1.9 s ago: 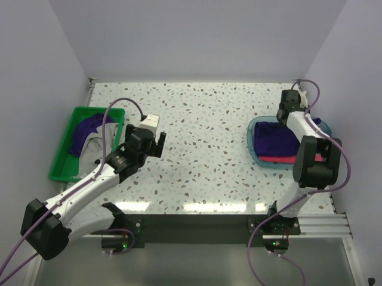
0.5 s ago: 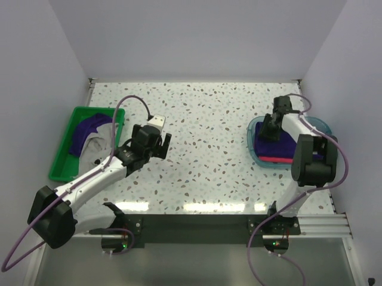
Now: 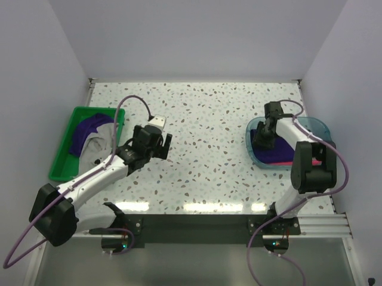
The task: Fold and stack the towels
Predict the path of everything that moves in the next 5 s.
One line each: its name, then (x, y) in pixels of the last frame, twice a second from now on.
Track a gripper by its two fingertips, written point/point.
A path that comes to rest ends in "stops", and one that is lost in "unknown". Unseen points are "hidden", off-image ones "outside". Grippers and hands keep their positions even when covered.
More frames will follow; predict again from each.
grey panda towel: (97, 149) (97, 149) (97, 149) (97, 149) (97, 150) (98, 148) (127, 92) (170, 130) (190, 150) (190, 150) (193, 160)
robot's left gripper: (144, 142)/(164, 148) (144, 142)/(164, 147) (140, 130)/(162, 133) (97, 131)/(116, 122) (101, 148)/(108, 144) (98, 128)/(98, 128) (122, 66)/(122, 66) (159, 121)/(163, 121) (160, 160)/(173, 161) (170, 139)/(180, 138) (168, 143)/(176, 143)
robot's right gripper: (254, 147)/(261, 149) (261, 146)/(267, 148) (264, 133)/(278, 138) (242, 130)/(261, 131) (230, 144)/(247, 142) (230, 144)/(248, 141) (230, 140)/(247, 137) (232, 138)/(250, 135) (222, 145)/(235, 143) (203, 151)/(208, 150) (210, 176)/(215, 174)

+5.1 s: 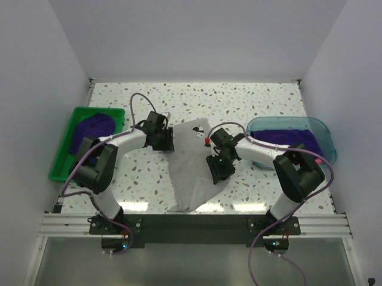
grey panda towel: (195, 164) (194, 169) (194, 169) (194, 169) (194, 169) (194, 168) (194, 168) (194, 168) (187, 161) (183, 133) (181, 105)
robot's left gripper: (166, 149)/(174, 149) (158, 134)/(172, 135) (142, 131)/(158, 133) (142, 131)/(157, 134) (143, 133)/(157, 135) (144, 136)/(157, 139) (148, 139)/(157, 141) (155, 139)/(158, 139) (158, 128)/(158, 128) (154, 79)/(154, 79) (144, 86)/(144, 86)
robot's right gripper: (214, 183)/(221, 180) (202, 145)/(208, 141) (202, 128)/(210, 122) (198, 124)/(204, 119) (196, 125)/(200, 121) (198, 124)/(198, 123) (198, 124)/(198, 124) (199, 124)/(199, 124) (205, 120)/(205, 120) (215, 73)/(215, 73) (230, 83)/(230, 83)

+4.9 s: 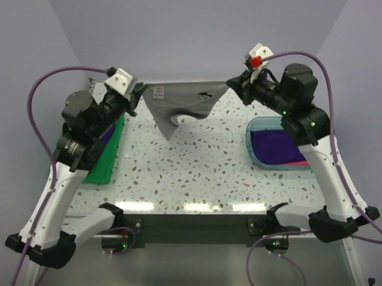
grey panda towel: (180, 102) (187, 126) (186, 133) (185, 137) (184, 141) (184, 146) (184, 149) stops
robot's left gripper: (144, 83)/(144, 83) (144, 78)/(144, 78) (155, 84)/(155, 84) (157, 91)/(157, 91) (159, 109)/(159, 109) (157, 120)/(157, 120) (156, 139)/(156, 139) (156, 144)/(156, 144) (157, 151)/(157, 151) (158, 162)/(158, 162) (154, 164)/(158, 164)
robot's right gripper: (229, 79)/(229, 79) (232, 76)/(232, 76) (213, 77)/(213, 77) (209, 82)/(209, 82) (213, 109)/(213, 109) (213, 119)/(213, 119) (213, 137)/(213, 137) (213, 140)/(213, 140) (215, 148)/(215, 148) (213, 158)/(213, 158) (214, 162)/(214, 162)

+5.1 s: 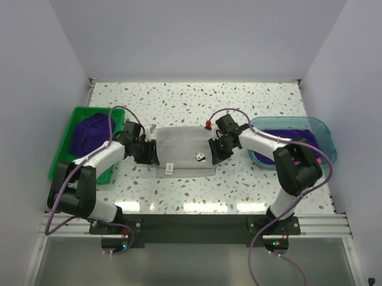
robot's left gripper: (153, 163)/(159, 163) (149, 161)/(163, 159) (157, 169)/(167, 167) (159, 175)/(161, 174) (159, 175)/(160, 174) (158, 176)/(160, 176) (159, 173)/(160, 173) (157, 169)/(158, 169) (156, 178)/(156, 178) (154, 178)/(155, 178) (153, 180)/(154, 180)
robot's right gripper: (213, 163)/(214, 163) (210, 180)/(213, 178) (207, 167)/(216, 163) (208, 170)/(215, 169) (209, 171)/(213, 171) (208, 170)/(212, 171) (210, 171)/(210, 171) (207, 168)/(207, 168) (208, 175)/(209, 176) (207, 154)/(212, 153) (199, 138)/(202, 138)

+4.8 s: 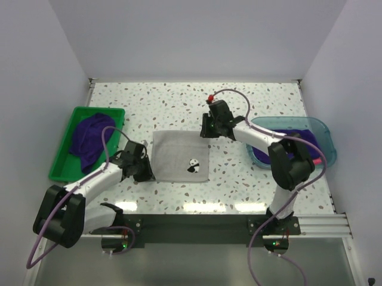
grey panda towel: (180, 156) (179, 157) (179, 157) (179, 157) (182, 159) (187, 162) stops
robot's left gripper: (153, 179)/(154, 179) (152, 181)/(152, 181) (149, 163)/(161, 158) (161, 137)/(164, 136) (158, 140)/(161, 139) (150, 135)/(167, 132) (155, 127)/(168, 135) (160, 132)/(169, 140) (160, 136)/(168, 143) (161, 139)/(166, 143) (161, 140)/(164, 142)
robot's right gripper: (200, 135)/(204, 135) (201, 137)/(204, 137) (200, 138)/(203, 138) (200, 138)/(204, 138) (201, 138)/(204, 138) (206, 142)/(212, 140) (208, 131)/(213, 125) (208, 137)/(211, 134) (210, 137)/(210, 137) stops

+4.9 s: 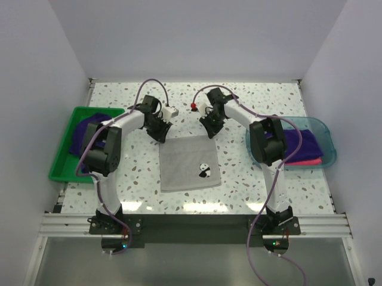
grey panda towel: (189, 164) (191, 161) (193, 158) (194, 161) (195, 166) (196, 168) stops
robot's left gripper: (161, 139)/(165, 142) (162, 140)/(162, 140) (162, 138)/(162, 138) (160, 144)/(160, 144) (166, 160)/(166, 160) (166, 167)/(166, 167) (166, 174)/(166, 174) (167, 180)/(168, 180) (164, 173)/(174, 173) (175, 183)/(181, 183) (170, 191)/(177, 191)
robot's right gripper: (210, 137)/(210, 137) (212, 135)/(212, 135) (213, 126)/(213, 126) (218, 134)/(218, 134) (223, 147)/(223, 147) (225, 153)/(225, 153) (225, 163)/(225, 163) (225, 166)/(227, 166) (221, 161)/(226, 160) (218, 172)/(222, 172) (220, 173)/(225, 172)

